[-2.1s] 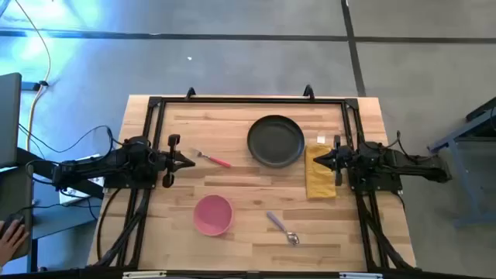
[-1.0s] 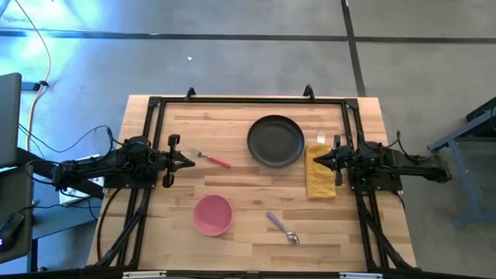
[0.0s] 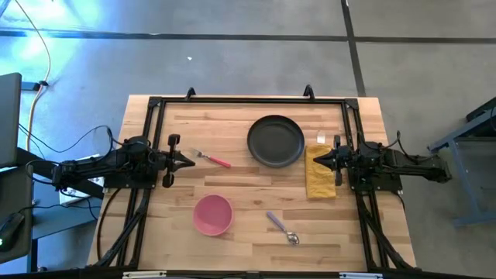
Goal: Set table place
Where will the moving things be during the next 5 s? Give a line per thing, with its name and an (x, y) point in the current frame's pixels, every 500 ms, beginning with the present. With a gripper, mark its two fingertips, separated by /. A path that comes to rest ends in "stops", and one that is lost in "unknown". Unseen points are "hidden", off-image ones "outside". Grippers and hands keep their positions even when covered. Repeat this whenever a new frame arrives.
pink bowl: (213, 215) (213, 215) (213, 215) (213, 215) (213, 215) (213, 215) (213, 215) (213, 215) (215, 207) (224, 167) (234, 126)
robot's left gripper: (195, 165)/(195, 165) (196, 159)/(196, 160) (195, 151)/(195, 151) (199, 152)/(199, 152) (209, 184)/(209, 184) (203, 208)/(202, 209) (207, 190)/(205, 199) (210, 193)/(208, 202) (210, 198)/(210, 199) (227, 160)/(227, 160) (231, 102)/(231, 102)
robot's right gripper: (313, 160)/(313, 160) (313, 160)/(313, 160) (318, 143)/(318, 143) (312, 140)/(312, 140) (311, 127)/(311, 127) (308, 122)/(308, 122) (303, 127)/(304, 125) (303, 127)/(304, 125) (303, 127)/(304, 125) (303, 126)/(303, 126) (286, 120)/(286, 120)

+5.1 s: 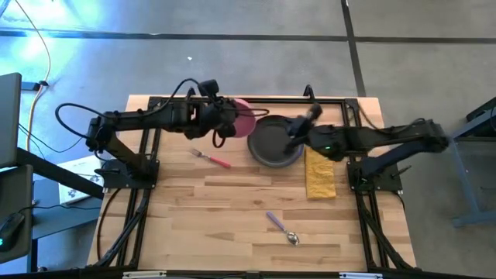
pink bowl: (236, 118) (234, 115) (235, 115) (237, 115) (240, 116) (257, 125) (274, 132) (278, 130) (276, 138) stops
robot's left gripper: (229, 99)/(229, 99) (228, 97)/(228, 97) (230, 96)/(230, 96) (231, 97)/(231, 97) (232, 97)/(232, 98) (238, 94)/(239, 103) (216, 82)/(219, 94) (209, 107)/(212, 117) (212, 120)/(214, 130) stops
robot's right gripper: (279, 118)/(279, 118) (263, 118)/(265, 114) (254, 119)/(259, 112) (251, 117)/(257, 110) (254, 111)/(255, 111) (260, 117)/(260, 117) (286, 117)/(286, 117) (285, 118)/(285, 118) (282, 127)/(282, 127) stops

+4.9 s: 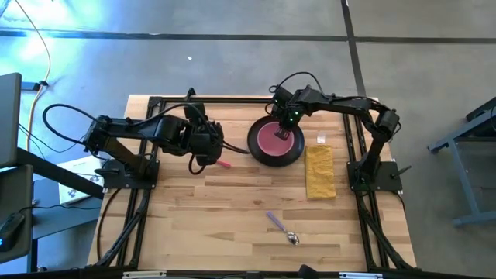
fork with pink handle: (212, 158) (212, 158) (212, 158) (212, 158) (212, 158) (212, 158) (212, 159) (217, 153) (222, 150) stops
robot's left gripper: (212, 123)/(214, 134) (211, 123)/(213, 134) (208, 145)/(207, 155) (214, 150)/(211, 159) (210, 154)/(207, 161) (207, 154)/(204, 161) (205, 159)/(205, 160) (217, 147)/(216, 148) (220, 144)/(220, 144) (222, 152)/(222, 152) (224, 149)/(224, 149)
robot's right gripper: (282, 129)/(283, 127) (285, 124)/(288, 120) (291, 120)/(294, 116) (289, 127)/(292, 122) (290, 127)/(293, 122) stops

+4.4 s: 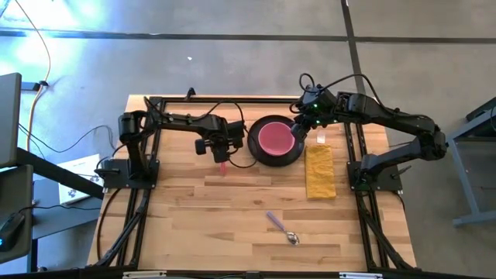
robot's left gripper: (222, 150)/(222, 150) (225, 150)/(224, 150) (224, 145)/(224, 145) (229, 145)/(229, 145) (228, 146)/(228, 146) (229, 146)/(228, 146) (231, 144)/(226, 146) (237, 155)/(237, 155) (231, 157)/(231, 157) stops

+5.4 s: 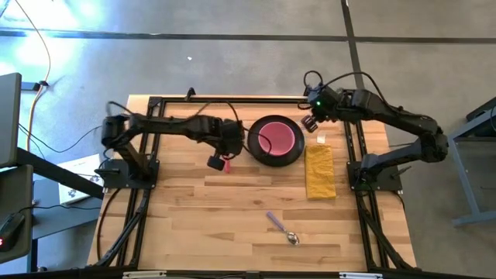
pink bowl: (276, 139) (276, 139) (276, 139) (271, 141) (263, 144) (259, 146) stops
black plate: (276, 141) (276, 141) (276, 141) (271, 143) (263, 146) stops
robot's left gripper: (231, 149)/(231, 149) (210, 142)/(210, 142) (205, 143)/(205, 143) (205, 143)/(205, 143) (205, 143)/(205, 143) (205, 143)/(205, 143) (213, 160)/(213, 160) (228, 187)/(228, 187) (230, 185)/(230, 185) (231, 177)/(231, 177) (229, 177)/(229, 177)
robot's right gripper: (313, 110)/(314, 109) (312, 120)/(312, 120) (309, 126)/(309, 126) (297, 133)/(297, 133) (290, 143)/(290, 143) (285, 116)/(285, 116) (291, 117)/(291, 117) (296, 128)/(296, 128) (303, 126)/(303, 126) stops

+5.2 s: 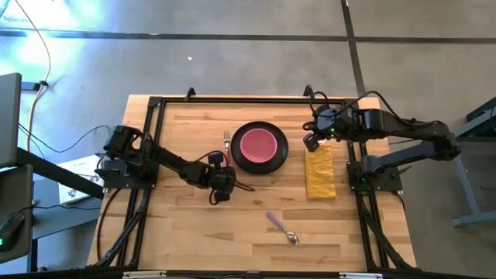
spoon with lavender handle: (283, 228) (283, 228) (283, 228) (283, 228) (283, 228) (283, 228) (283, 229) (284, 232) (279, 217) (270, 191) (263, 170)
robot's left gripper: (229, 174)/(229, 174) (228, 174)/(228, 174) (237, 180)/(237, 180) (215, 166)/(215, 166) (199, 159)/(199, 159) (198, 157)/(198, 157) (199, 156)/(199, 156) (199, 156)/(199, 156) (201, 159)/(201, 159) (227, 175)/(227, 175) (241, 157)/(238, 166)
robot's right gripper: (308, 126)/(308, 126) (308, 129)/(308, 129) (311, 163)/(311, 163) (299, 207)/(299, 207) (287, 230)/(287, 230) (286, 233)/(290, 229) (283, 237)/(289, 231) (289, 228)/(290, 228) (276, 219)/(276, 219) (274, 182)/(274, 182) (271, 171)/(271, 171)

